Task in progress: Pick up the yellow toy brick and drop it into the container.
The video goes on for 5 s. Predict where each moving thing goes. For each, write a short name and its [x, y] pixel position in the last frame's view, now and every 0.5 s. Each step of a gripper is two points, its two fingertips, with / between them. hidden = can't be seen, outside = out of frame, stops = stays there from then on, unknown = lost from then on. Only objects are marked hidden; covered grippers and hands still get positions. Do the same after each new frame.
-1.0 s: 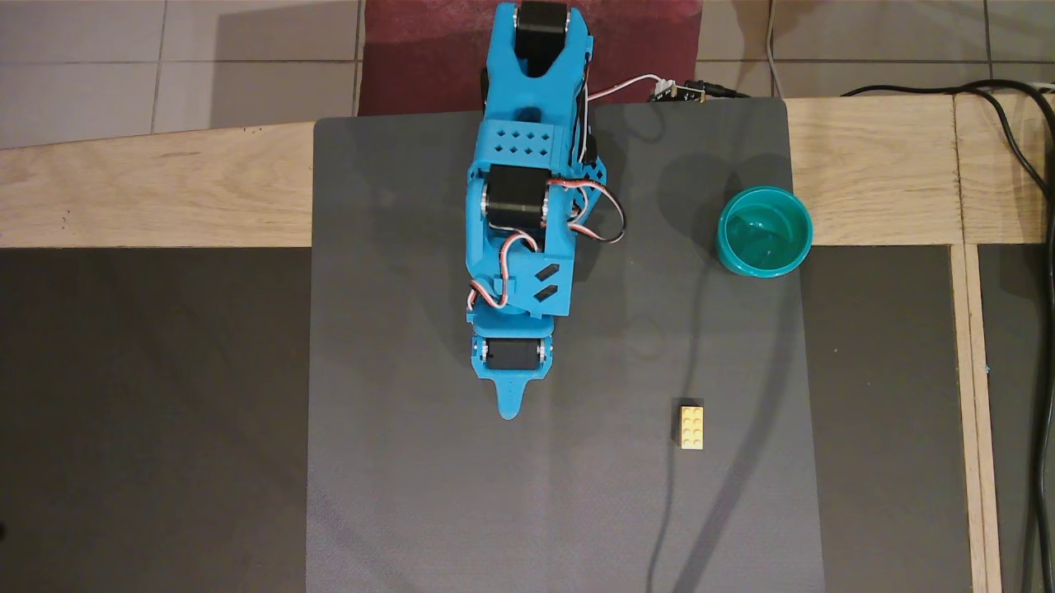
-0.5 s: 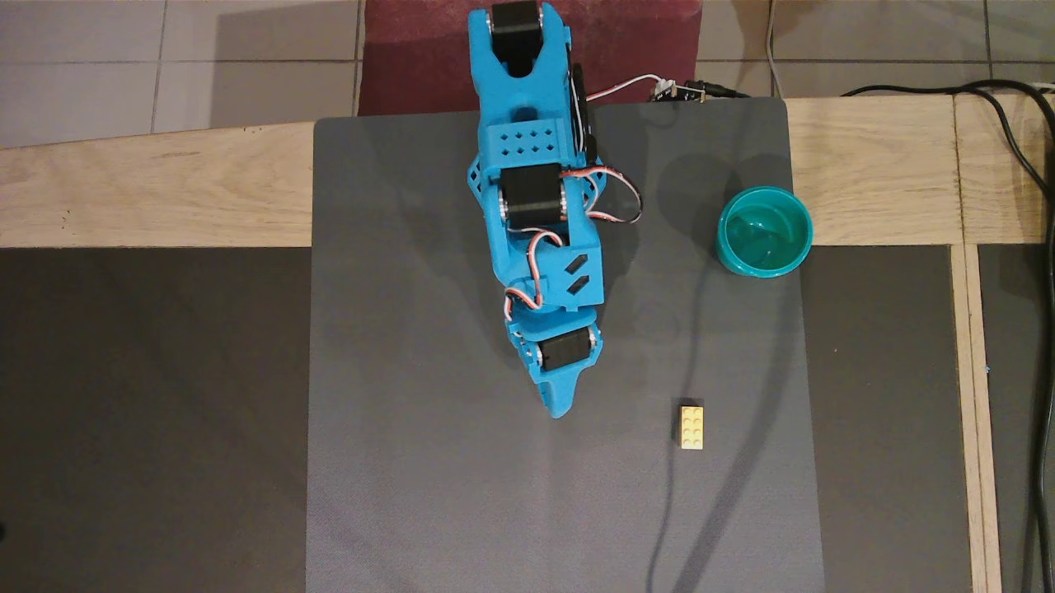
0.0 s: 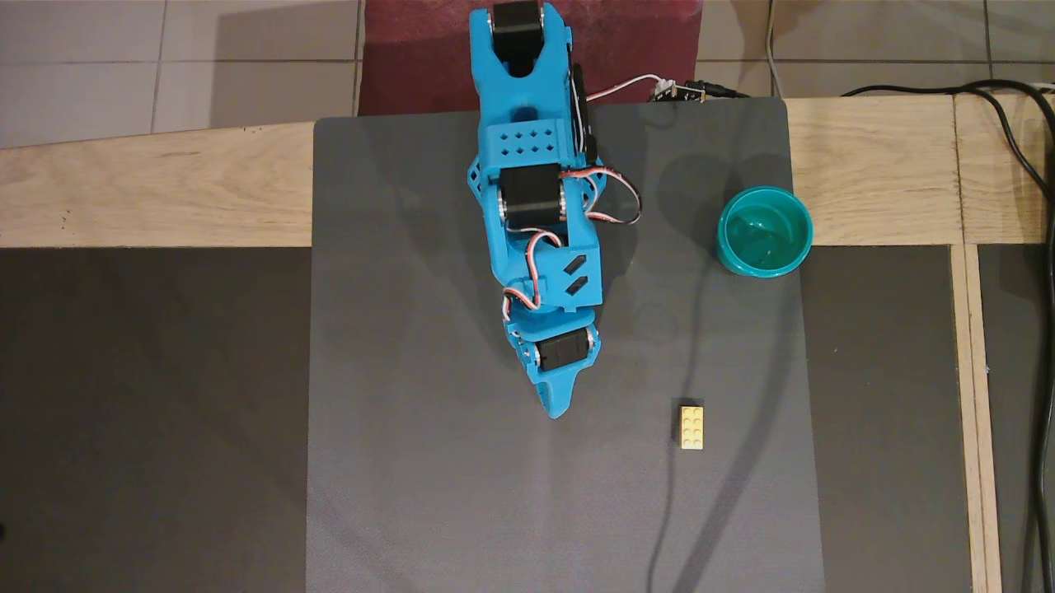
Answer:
yellow toy brick: [691, 427] [691, 427] [691, 427] [691, 427] [691, 427] [691, 427] [691, 427] [684, 425] [791, 328] [849, 242] [808, 224]
blue robot gripper: [554, 417]/[554, 409] [601, 393]/[596, 387] [649, 370]/[639, 365] [680, 372]/[659, 368] [700, 392]/[664, 388] [710, 412]/[671, 413] [709, 422]/[673, 423] [696, 423]/[673, 423] [803, 319]/[776, 328] [859, 230]/[832, 243] [818, 212]/[794, 226]

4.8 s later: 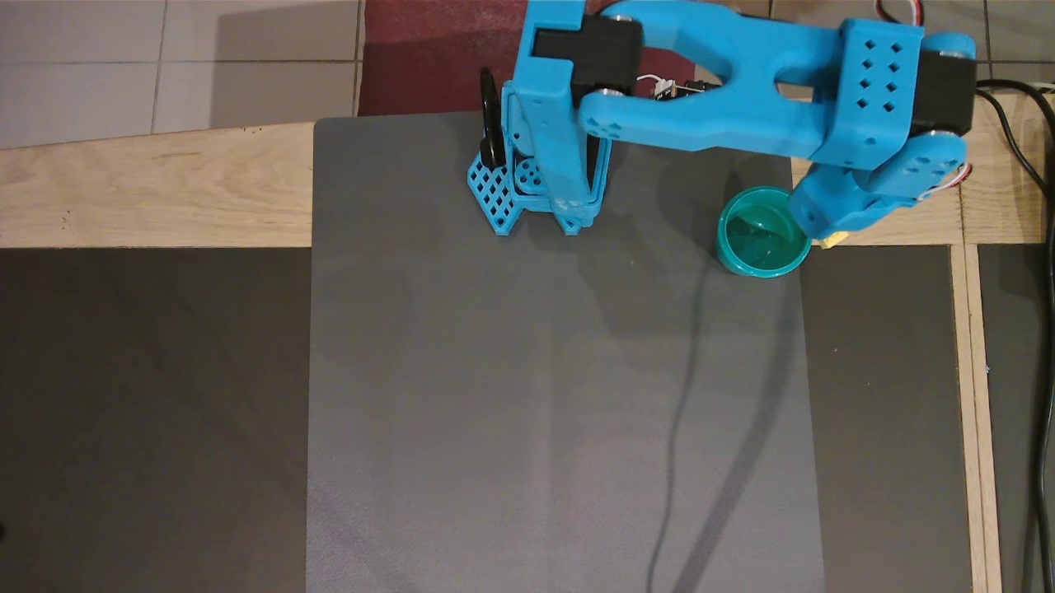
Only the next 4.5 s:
yellow toy brick: [823, 224] [787, 223] [756, 238] stops
blue robot gripper: [833, 212]/[808, 226] [797, 212]/[773, 226] [773, 221]/[751, 245] [825, 235]/[801, 258] [701, 372]/[688, 370] [560, 451]/[558, 436] [499, 428]/[500, 417] [508, 420]/[508, 411] [539, 414]/[538, 406] [554, 413]/[552, 405]

